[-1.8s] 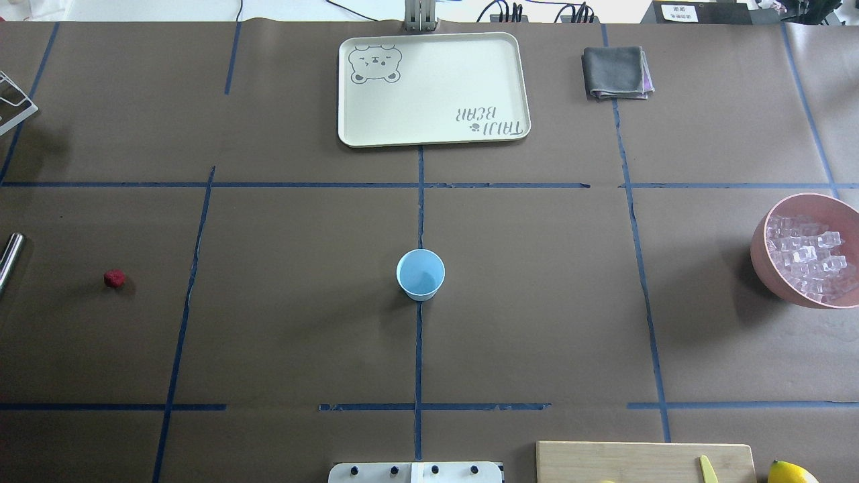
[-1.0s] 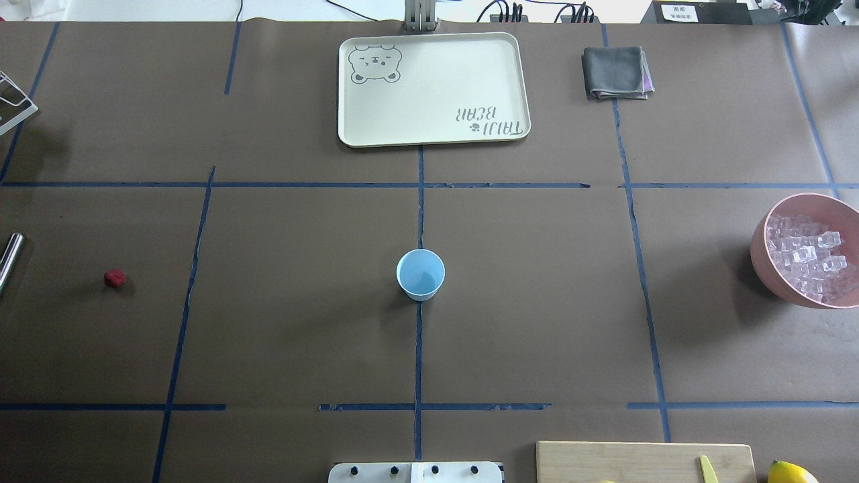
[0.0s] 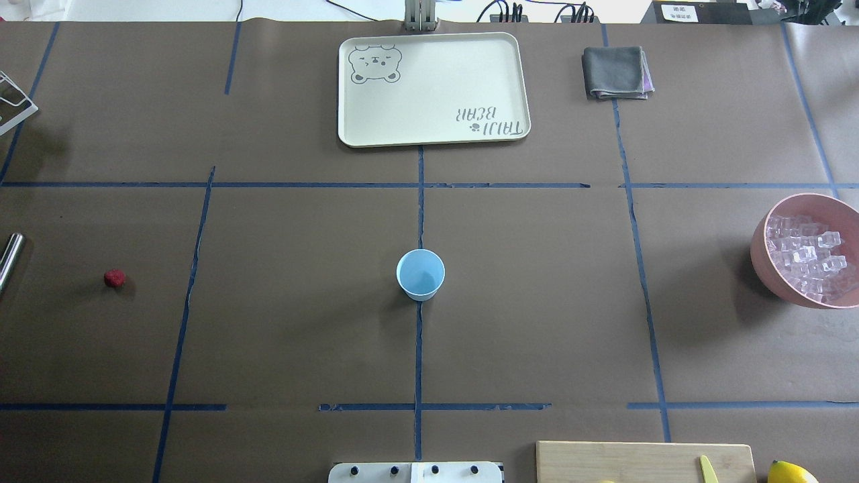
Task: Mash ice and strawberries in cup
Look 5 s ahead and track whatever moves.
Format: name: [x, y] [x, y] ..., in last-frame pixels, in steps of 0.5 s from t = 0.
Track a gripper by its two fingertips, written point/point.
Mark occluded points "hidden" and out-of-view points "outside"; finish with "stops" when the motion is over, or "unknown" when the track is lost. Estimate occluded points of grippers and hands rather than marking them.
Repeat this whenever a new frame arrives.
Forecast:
robot's right gripper: outside outside outside [833, 220]/outside [824, 232]/outside [813, 235]/[847, 231] [814, 238]/[848, 234] [813, 243]/[846, 239] [813, 244]/[839, 241] [844, 227]/[857, 226] [839, 183]/[853, 182]

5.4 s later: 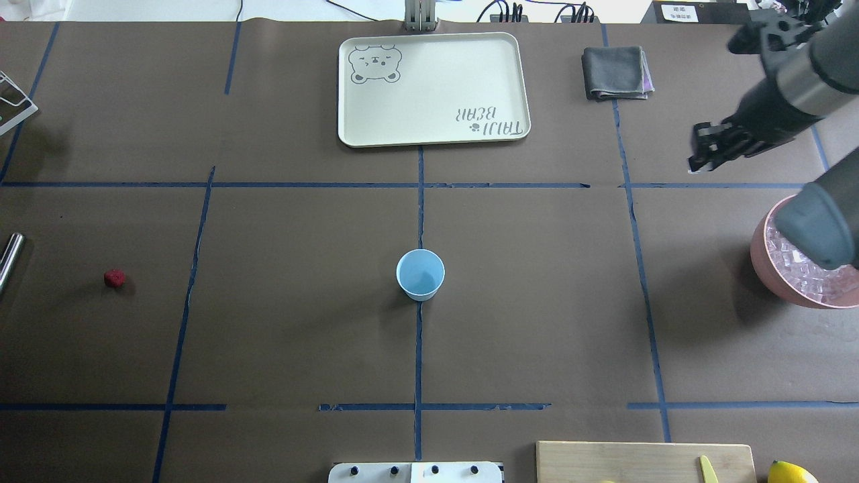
clear ice cube: [697, 168] [525, 214] [434, 256] [426, 266] [419, 276] stops
robot's right gripper: [685, 169]/[698, 168] [510, 213]/[524, 214] [428, 254]/[442, 254] [414, 270]/[427, 270] [407, 272]/[432, 273] [392, 266]/[447, 268] [433, 226]/[492, 230] [578, 200]/[643, 197] [721, 207]/[783, 198] [815, 236]/outside [831, 247]/outside

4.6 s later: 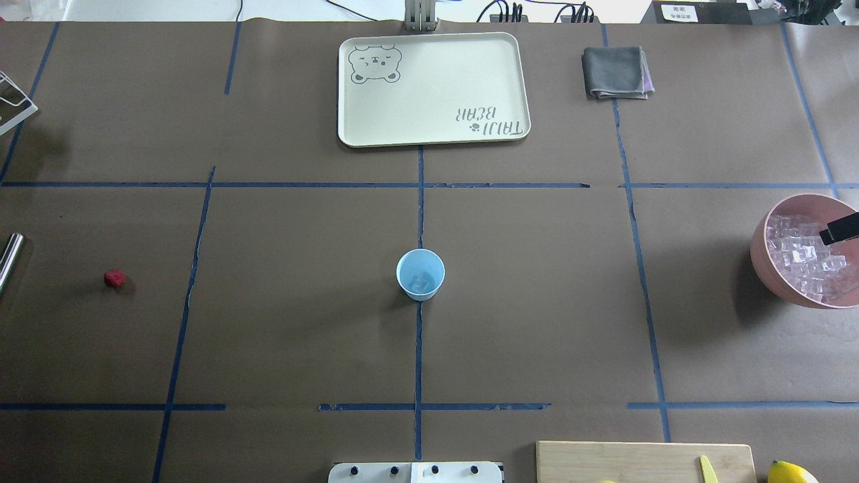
clear ice cube: [833, 264] [833, 264] [833, 264] [833, 264] [833, 264] [832, 264] [831, 264] hidden hidden hidden [662, 186]
robot's right gripper: [820, 238]/outside [831, 248]/outside [835, 254]/outside [824, 247]/outside [822, 252]/[856, 249] [823, 262]/[856, 258] [818, 268]/[848, 264] [820, 269]/[845, 265] [830, 268]/[844, 266] outside [708, 189]/[725, 188]

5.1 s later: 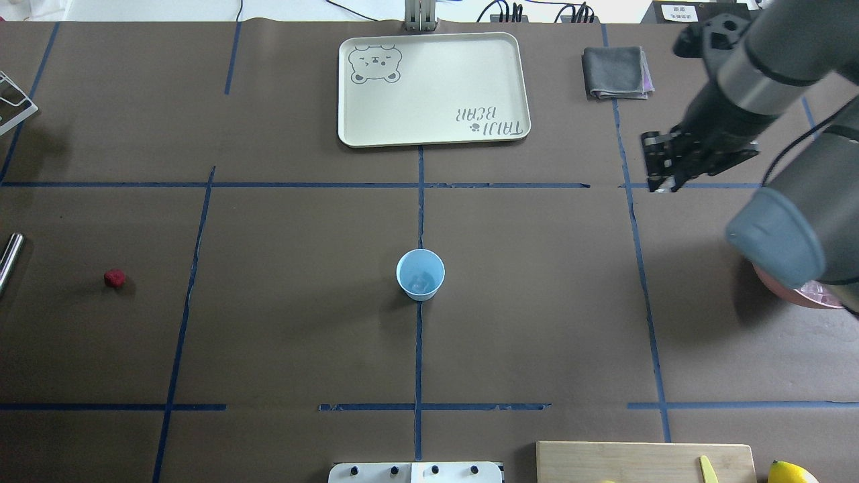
clear ice cube: [662, 186] [482, 225] [426, 258] [418, 269] [416, 277] stops
robot's right gripper: [650, 188]/[667, 188] [470, 225]/[486, 227] [413, 262]/[428, 263] [411, 272]/[426, 274] [406, 272]/[434, 274] [398, 256]/[454, 261] [490, 215]/[551, 222] [648, 189]/[712, 189] [782, 191]/[842, 184] [802, 211]/[855, 206] [797, 233]/[842, 229]

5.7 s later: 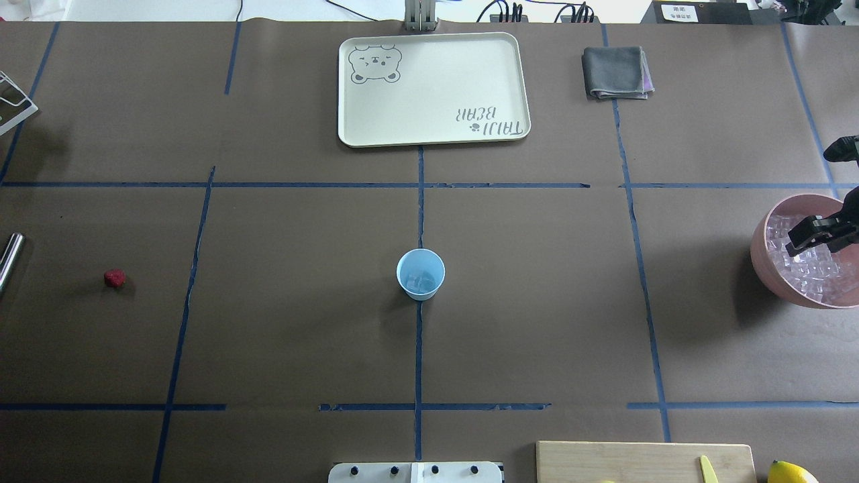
clear ice cube: [804, 254] [804, 254] [804, 254] [805, 254] [810, 235] [817, 205] [610, 208] [457, 251] [417, 270] [419, 276] [420, 278]
robot's right gripper: [788, 253]/[825, 249] [787, 256]/[823, 252] [788, 258]/[824, 255] [790, 261]/[820, 258] [801, 254]/[813, 253] [808, 211]/[822, 209] [594, 212]/[609, 213] [439, 254]/[454, 255] [407, 269]/[421, 270] [411, 274]/[425, 275] [407, 275]/[436, 276]

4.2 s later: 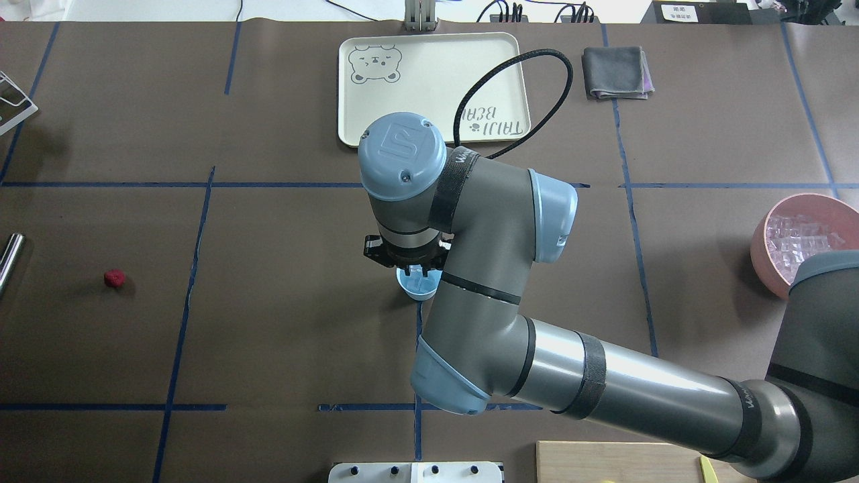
robot's left gripper: outside outside outside outside outside [35, 227]/[88, 226] [69, 247]/[117, 245] [86, 264]/[133, 264] [93, 274]/[137, 274] [97, 276]/[136, 276] [109, 275]/[125, 276]
robot's right gripper: [409, 271]/[422, 271] [412, 275]/[426, 276] [403, 274]/[439, 276] [398, 245]/[457, 250] [489, 178]/[550, 180] [630, 134]/[689, 128] [752, 129]/[807, 121] [774, 131]/[829, 122] stops

